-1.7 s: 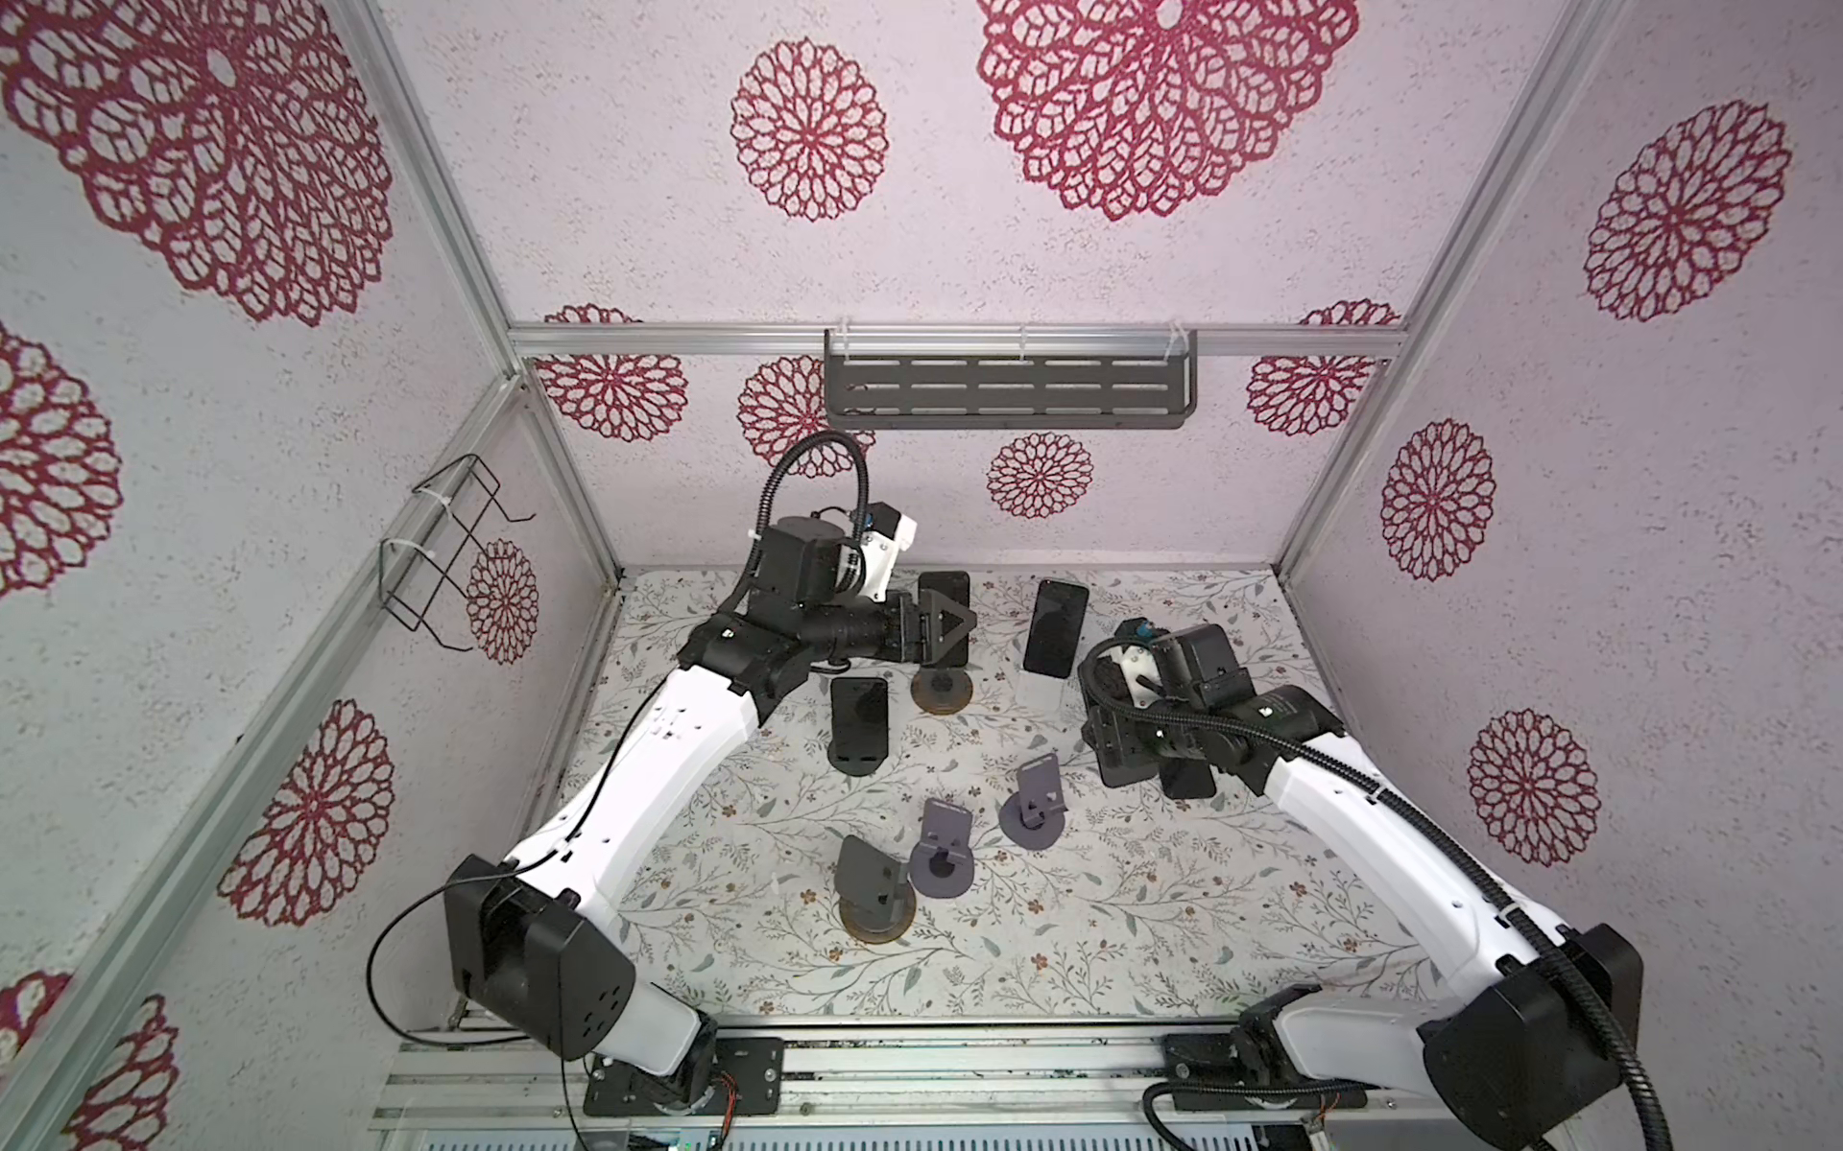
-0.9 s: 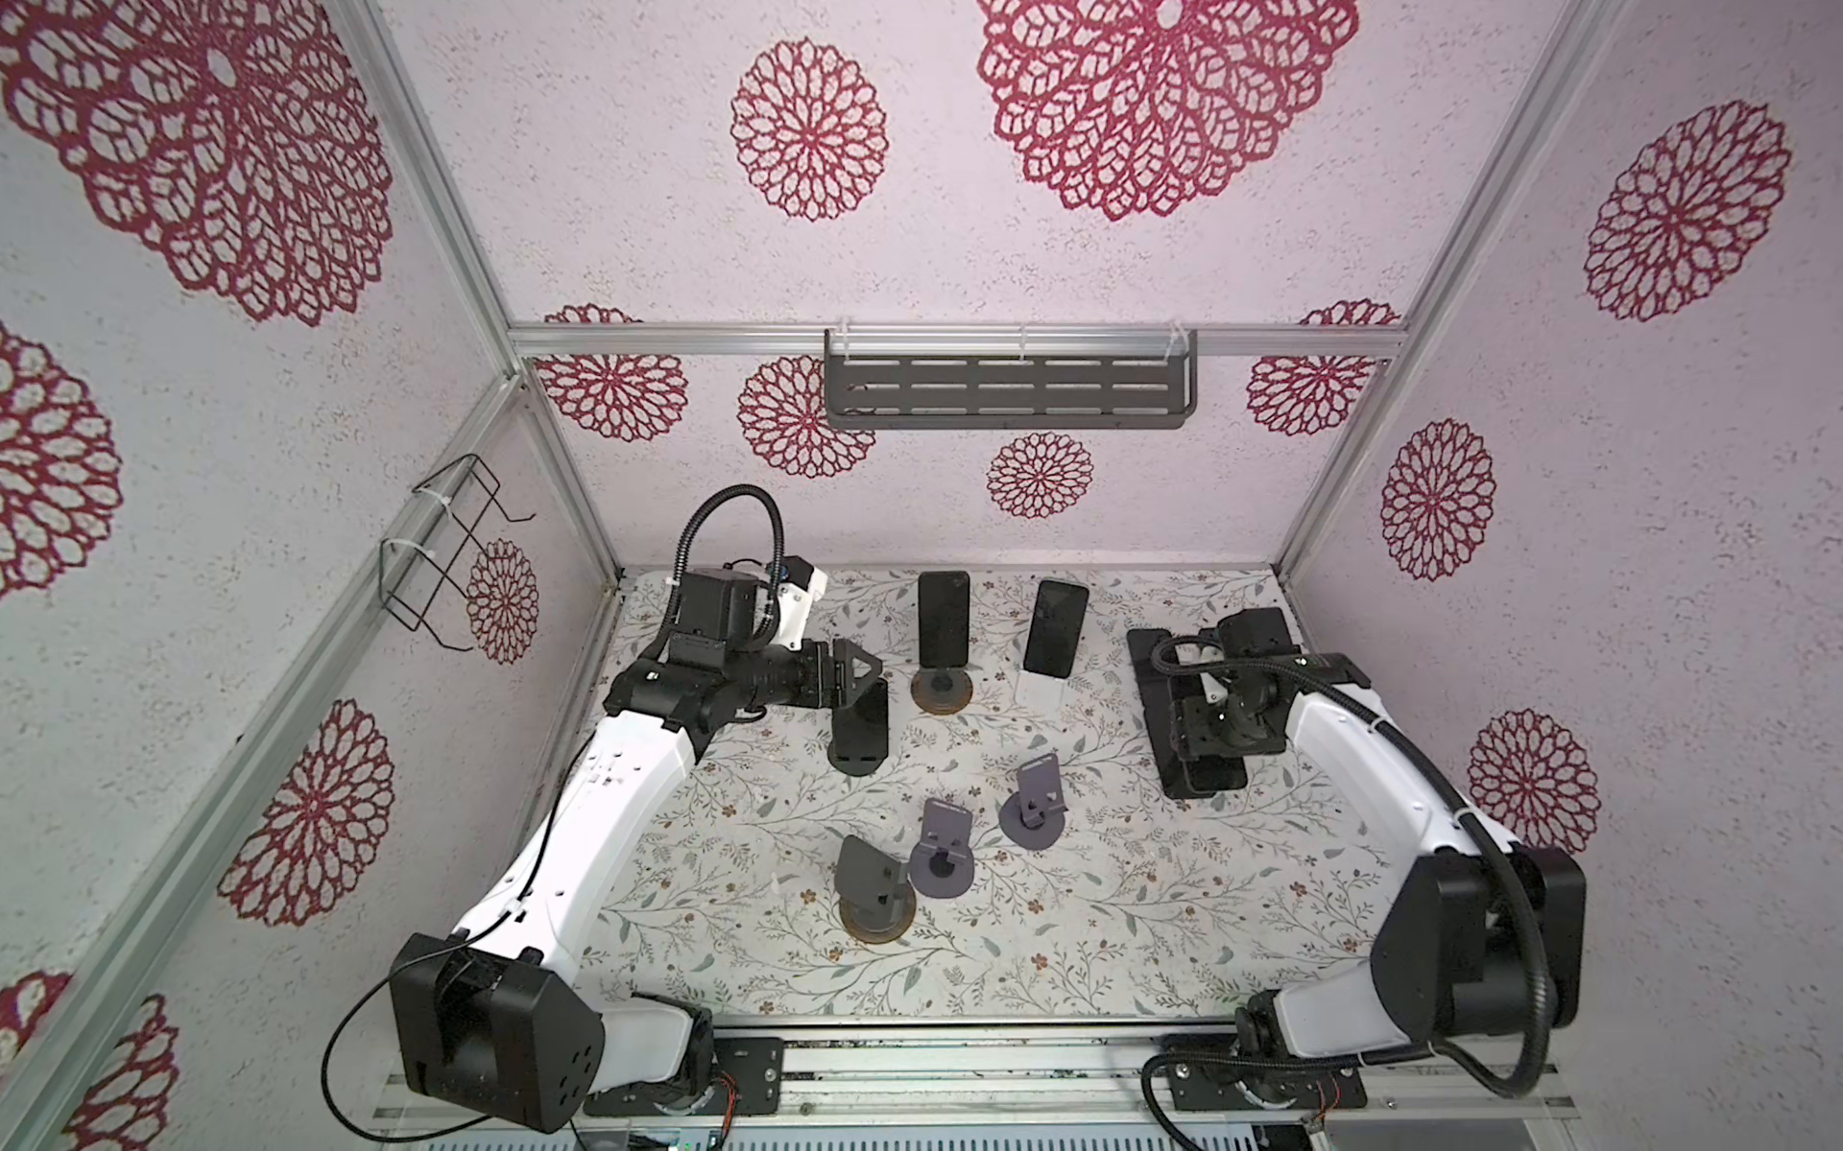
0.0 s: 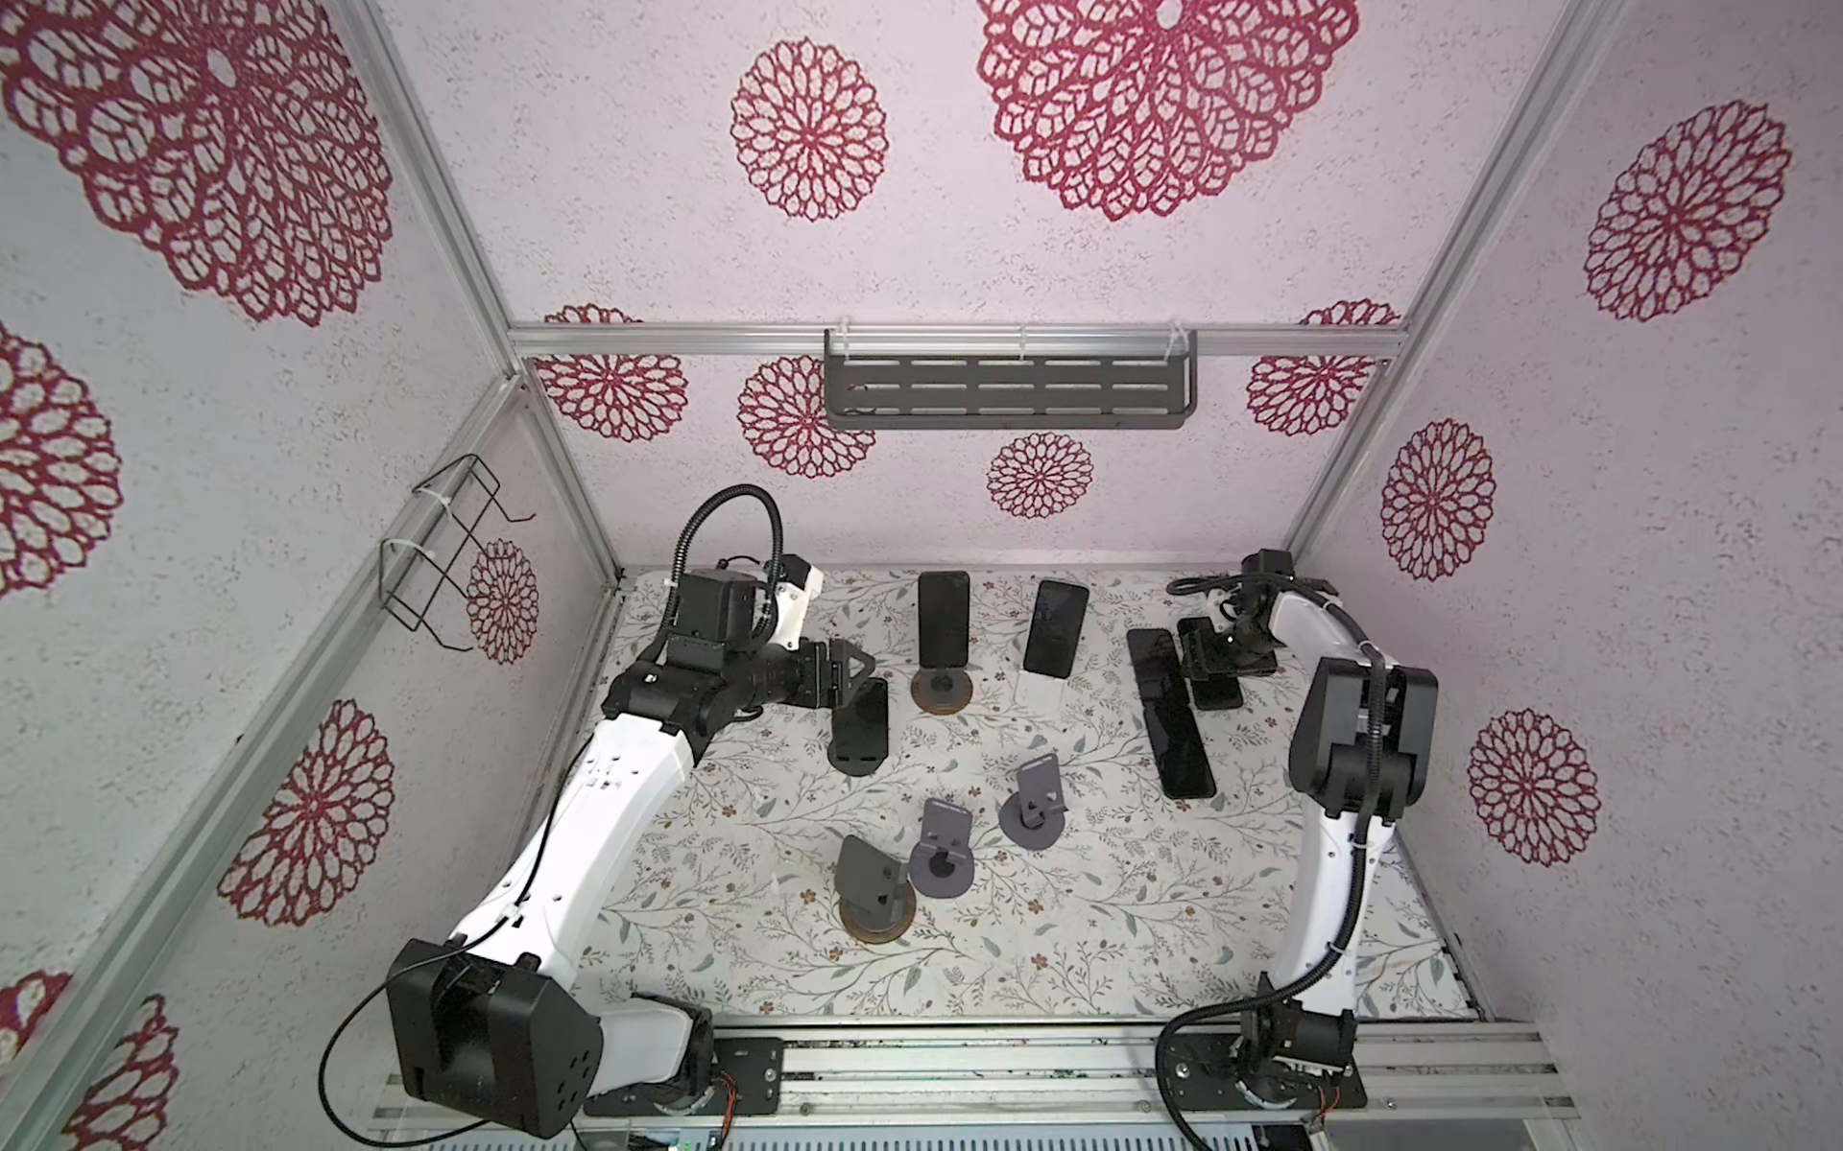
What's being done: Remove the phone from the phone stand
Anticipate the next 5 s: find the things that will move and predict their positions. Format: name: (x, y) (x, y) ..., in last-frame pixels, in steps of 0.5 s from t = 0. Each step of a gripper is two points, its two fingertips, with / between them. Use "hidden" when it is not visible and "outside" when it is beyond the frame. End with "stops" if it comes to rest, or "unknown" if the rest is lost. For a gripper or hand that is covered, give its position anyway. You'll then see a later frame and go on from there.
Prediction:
left gripper: (875, 662)/(870, 673) (875, 664)/(870, 675) (875, 666)/(870, 678) (875, 669)/(870, 681) (875, 670)/(870, 682) (875, 670)/(870, 682) (875, 670)/(870, 682) (875, 670)/(870, 682) (873, 675)/(867, 687) (869, 686)/(861, 707) (846, 692)/(834, 717)
right gripper: (1187, 662)/(1235, 662) (1184, 658)/(1233, 658) (1184, 656)/(1232, 656) (1184, 656)/(1232, 656) (1182, 654)/(1234, 654) (1184, 651)/(1235, 653) (1200, 652)/(1237, 657) (1213, 655)/(1238, 661) (1211, 648)/(1229, 660) (1194, 655)/(1207, 677) (1174, 700)/(1188, 724)

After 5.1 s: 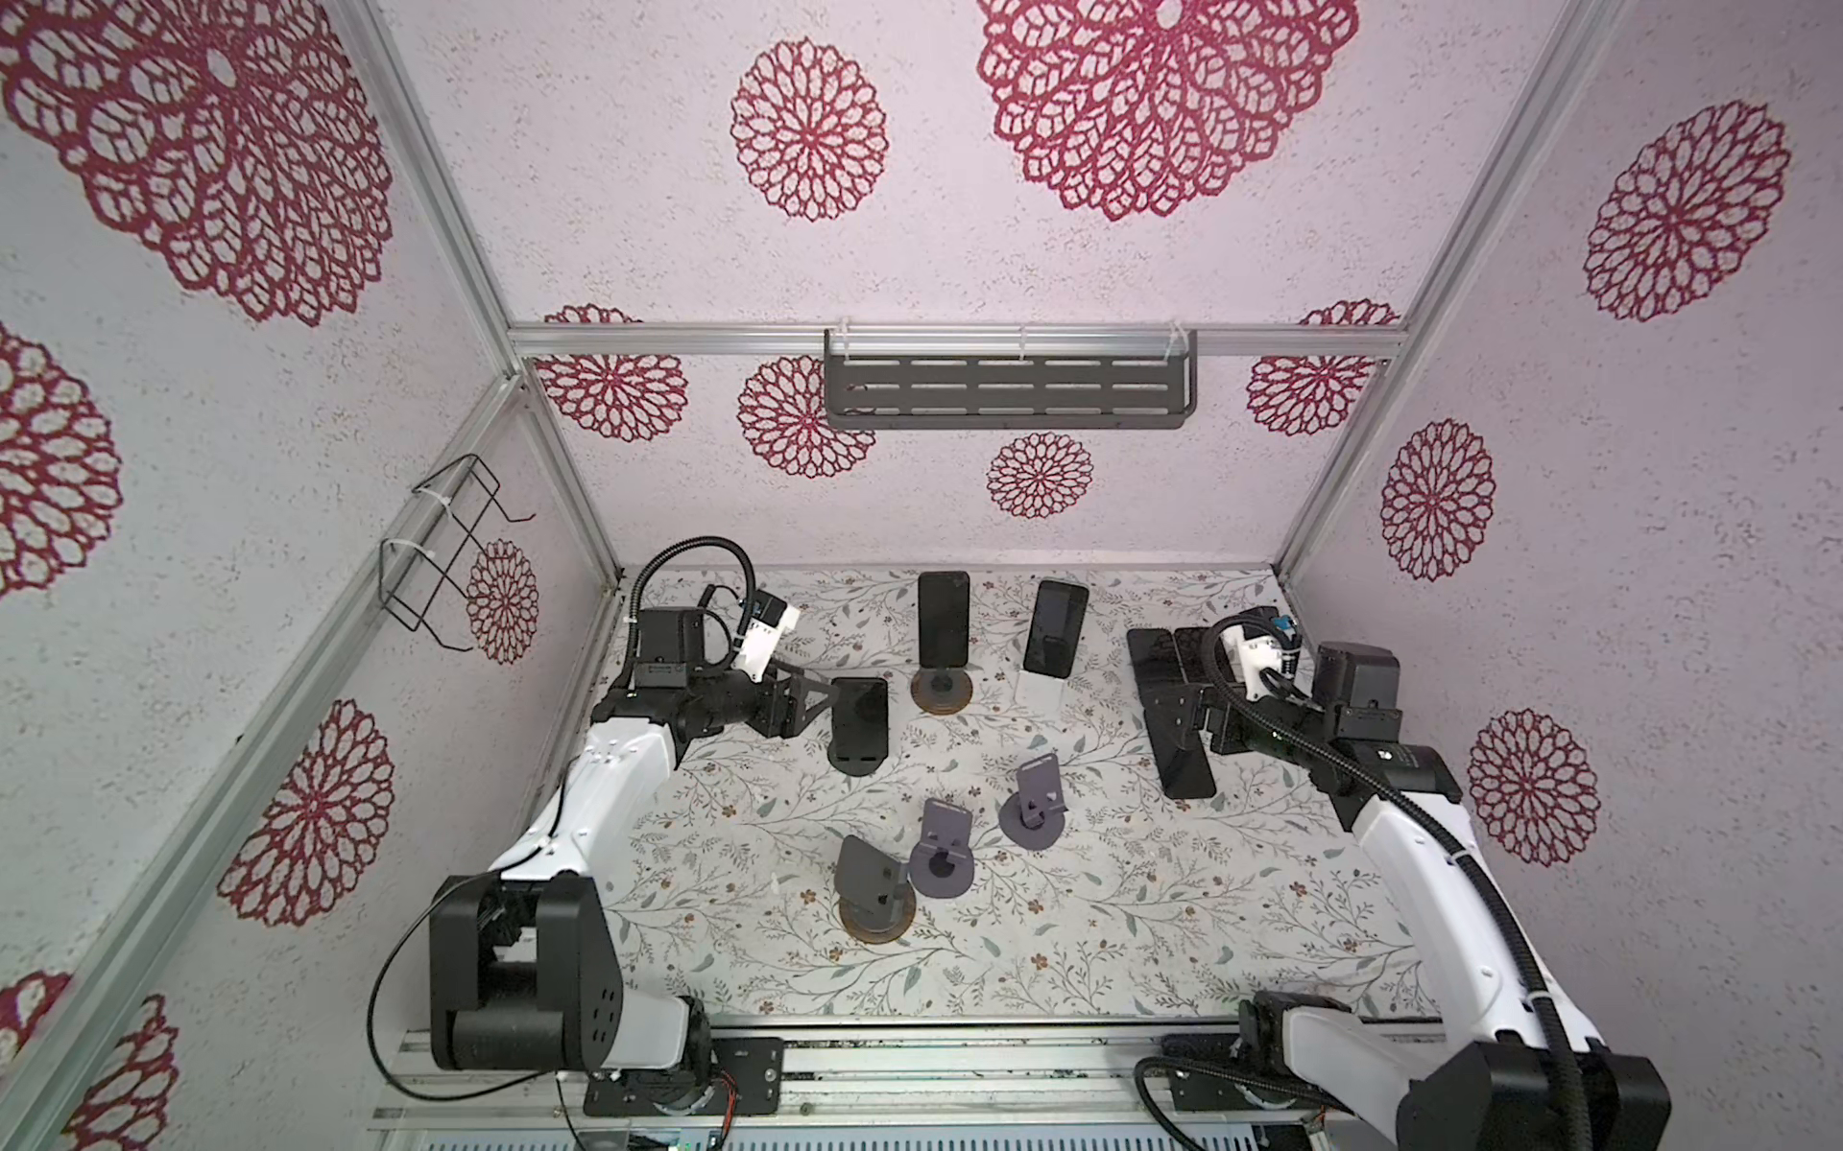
black phone: (858, 716) (858, 716) (858, 716) (872, 708) (875, 711) (878, 662) (916, 692) (943, 722) stops
left gripper: (835, 688)/(824, 711) (850, 690)/(836, 713) (855, 688)/(844, 708) (861, 685)/(855, 693) (867, 685)/(861, 693) (870, 639)/(867, 647) (902, 659)/(899, 667) (924, 679)/(921, 688) stops
right gripper: (1175, 708)/(1189, 731) (1169, 716)/(1183, 739) (1135, 719)/(1158, 745) (1129, 719)/(1152, 745) (1106, 699)/(1135, 737) (1054, 682)/(1091, 728) (998, 704)/(1028, 746) (950, 716)/(981, 757) (922, 723)/(962, 750) (915, 730)/(958, 739) (920, 731)/(963, 734)

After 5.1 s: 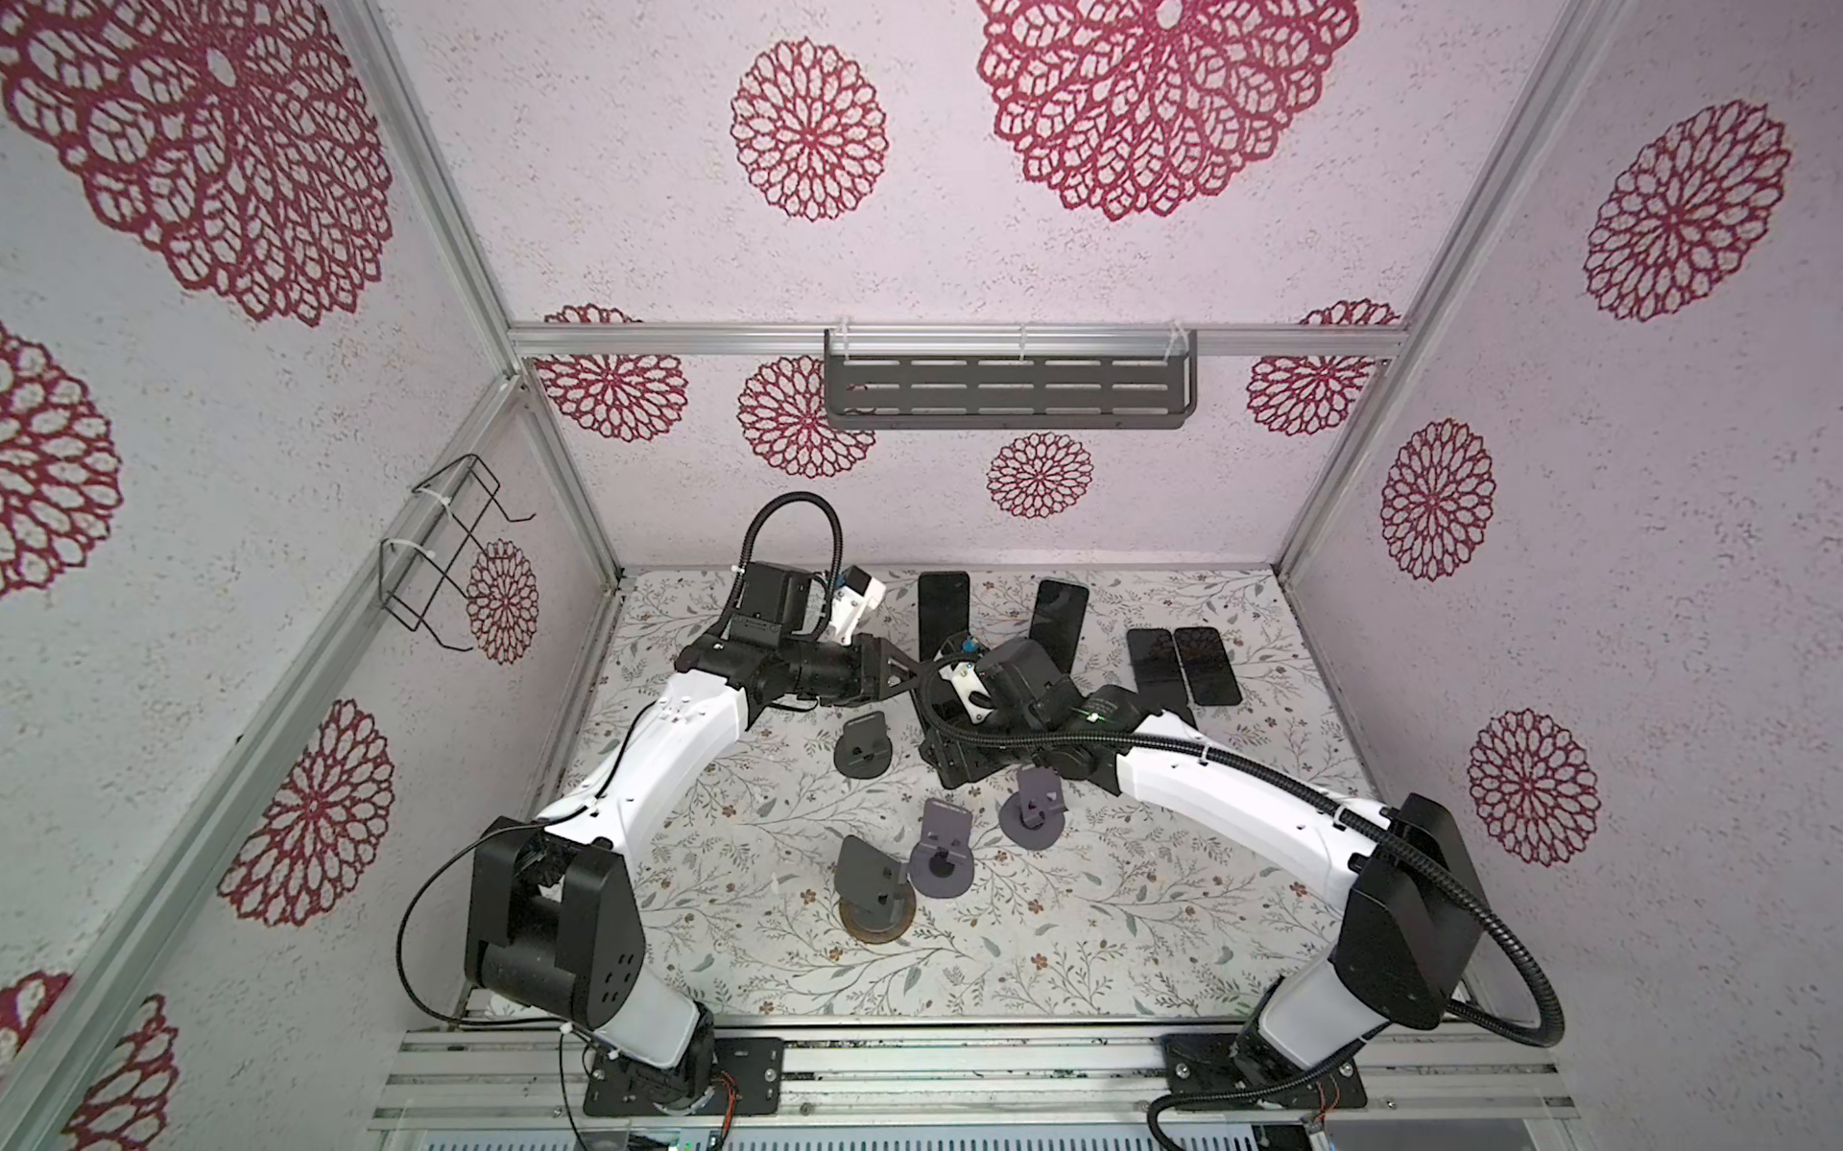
black phone: (950, 719) (982, 714) (1123, 693) (1241, 728) (1270, 740) (1261, 742) (1249, 747) stops
left gripper: (927, 668)/(921, 682) (921, 659)/(916, 670) (892, 648)/(887, 656) (861, 636)/(855, 645) (841, 622)/(835, 630) stops
right gripper: (921, 731)/(965, 734) (956, 725)/(1002, 725) (1096, 702)/(1147, 700) (1212, 728)/(1267, 725) (1241, 740)/(1299, 737) (1232, 740)/(1290, 737) (1220, 742)/(1278, 739) (1218, 740)/(1276, 737) (1212, 740)/(1278, 737) (1224, 708)/(1284, 711) (1270, 688)/(1299, 699)

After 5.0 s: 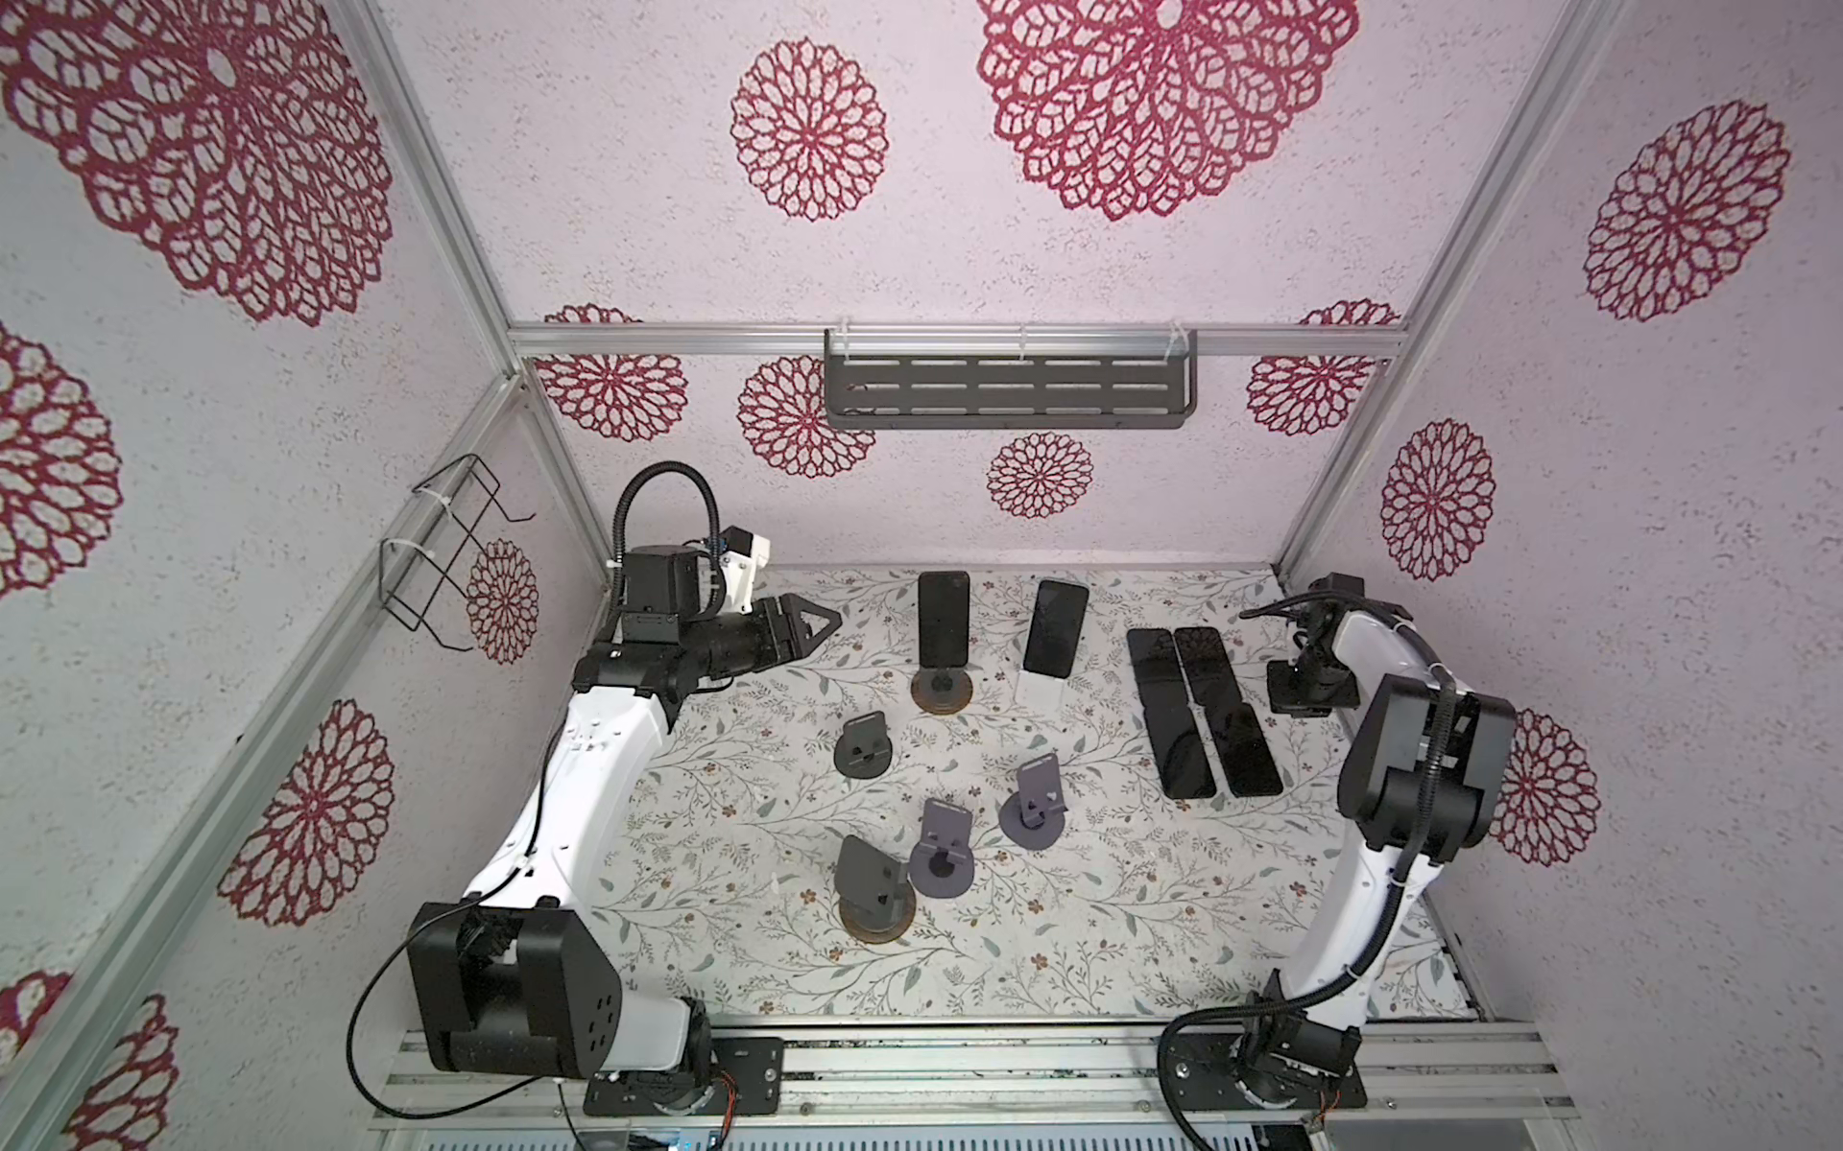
left gripper: (844, 619)/(838, 627) (841, 619)/(835, 627) (841, 619)/(835, 627) (841, 619)/(835, 627) (838, 616)/(832, 624) (838, 616)/(832, 624) (839, 615)/(833, 624) (841, 613)/(836, 622) (848, 617)/(842, 627) (871, 638)/(863, 654) (938, 623)/(931, 647)
right gripper: (1270, 688)/(1299, 699) (1253, 714)/(1276, 725) (1243, 715)/(1268, 726) (1224, 719)/(1256, 728) (1221, 719)/(1256, 731) (1225, 708)/(1257, 721) (1238, 673)/(1258, 688) (1221, 661)/(1241, 676) (1216, 655)/(1235, 670) (1249, 634)/(1259, 651) (1219, 695)/(1230, 719)

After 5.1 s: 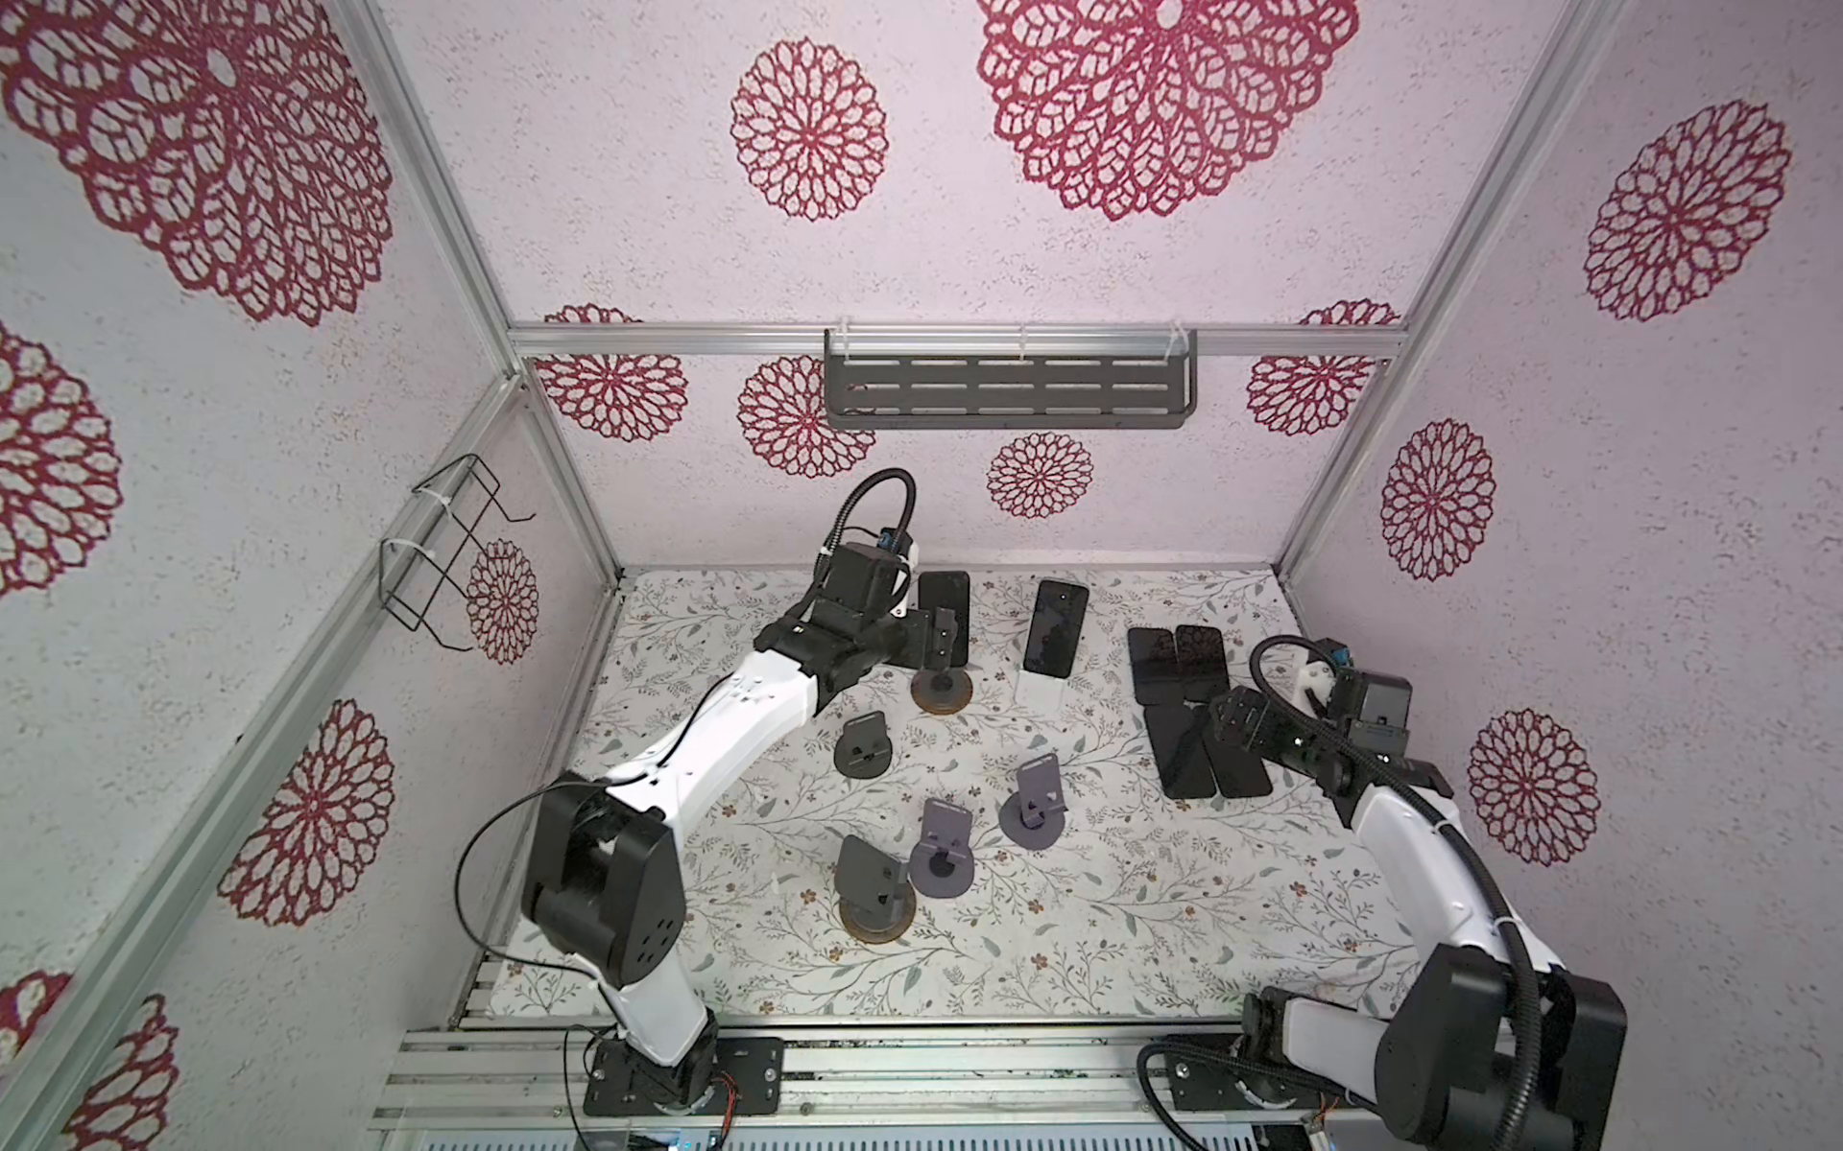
left gripper: (953, 619)/(947, 645) (969, 594)/(965, 629) (975, 593)/(972, 628) (973, 589)/(969, 626) (973, 588)/(968, 622) (940, 580)/(933, 604) (900, 570)/(892, 580) (926, 585)/(917, 597) (939, 587)/(932, 597) stops
right gripper: (1209, 711)/(1221, 737) (1197, 729)/(1210, 759) (1191, 735)/(1205, 767) (1186, 738)/(1200, 769) stops

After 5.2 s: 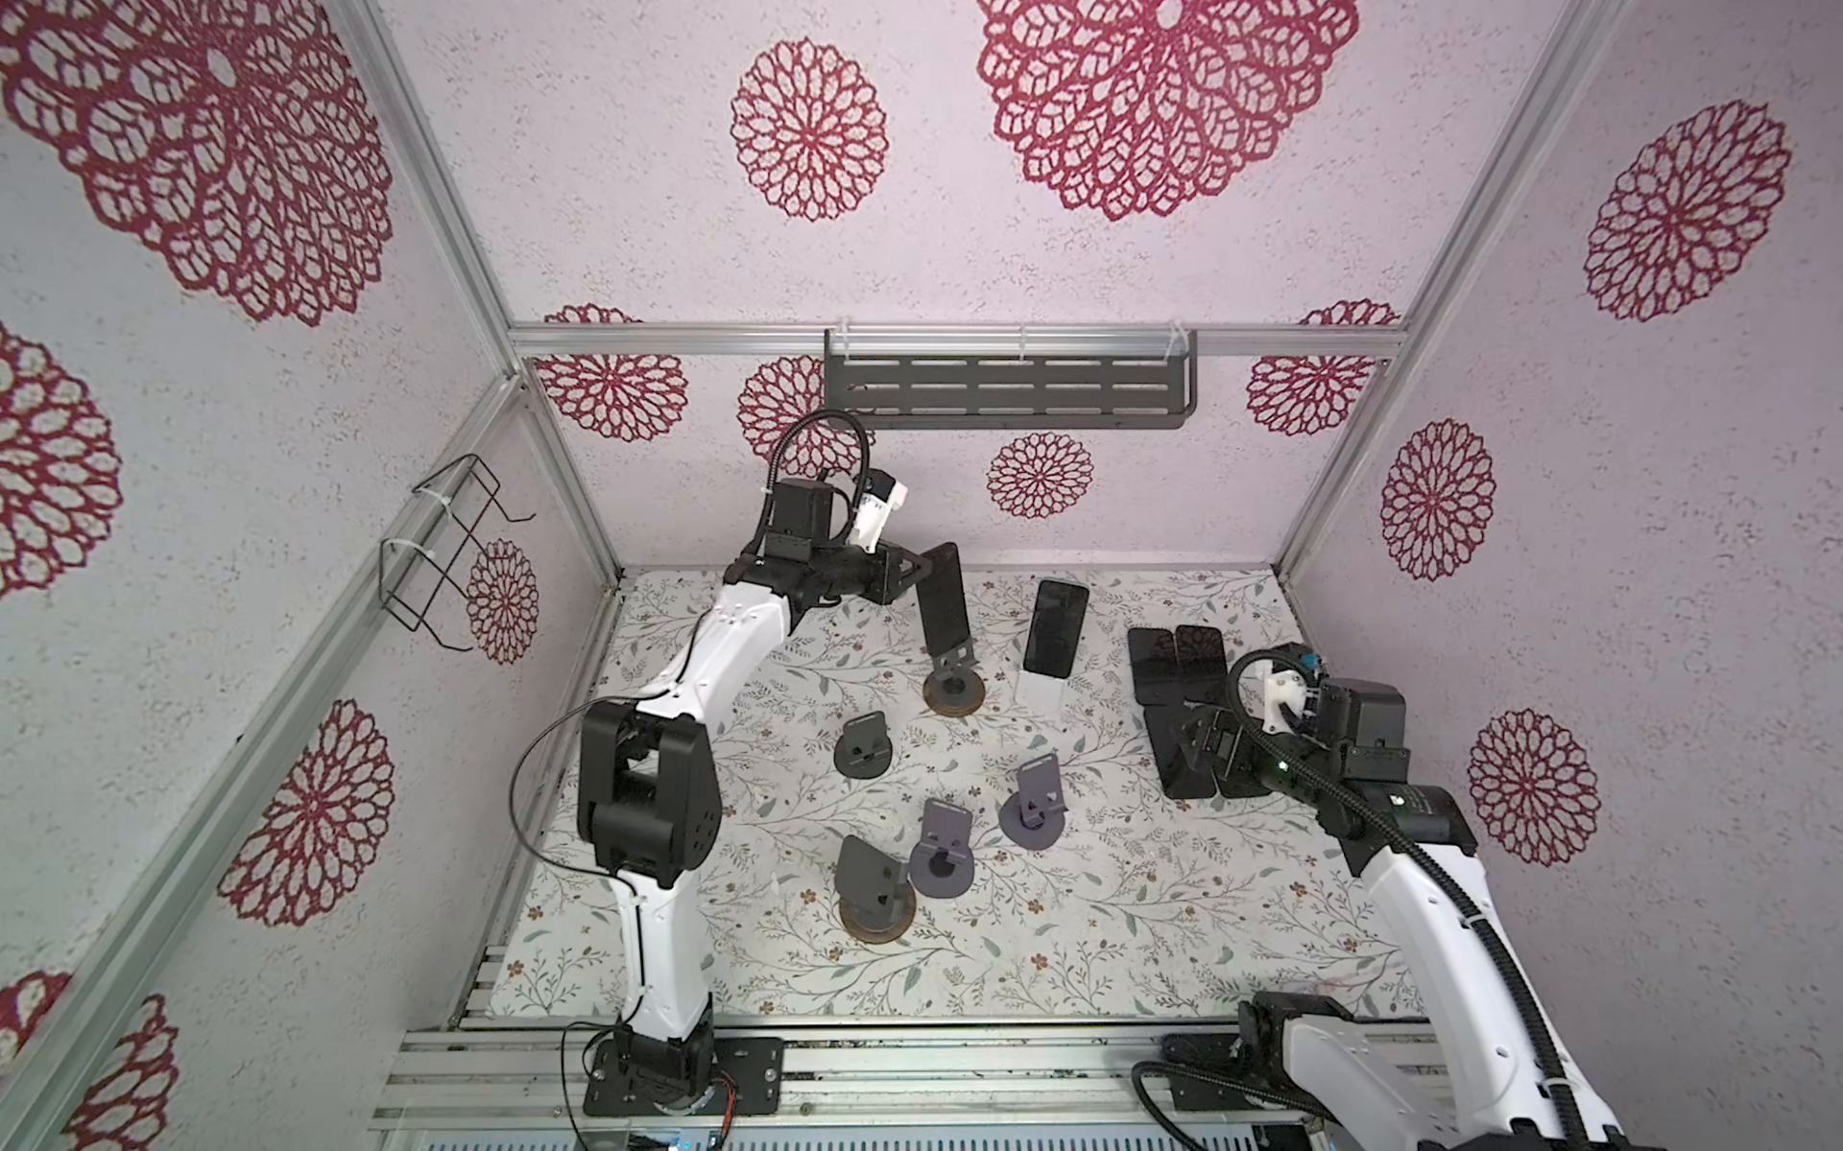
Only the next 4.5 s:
black phone: (942, 599) (957, 656) (973, 714) (975, 708) (978, 703) (1024, 688) (1114, 701) (1161, 742) (1132, 748) (1117, 751)
left gripper: (930, 567)/(927, 575) (943, 613)/(940, 623) (956, 659)/(953, 670) (957, 652)/(953, 666) (959, 646)/(953, 662) (952, 622)/(945, 639) (921, 618)/(912, 632) (890, 647)/(884, 659) stops
right gripper: (1178, 737)/(1195, 768) (1074, 725)/(1097, 758) (971, 714)/(999, 748) (957, 710)/(996, 736) (954, 713)/(999, 722) (996, 698)/(1046, 700) (1086, 702)/(1139, 702) (1132, 737)/(1187, 737) (1103, 740)/(1158, 740) (1088, 740)/(1143, 740)

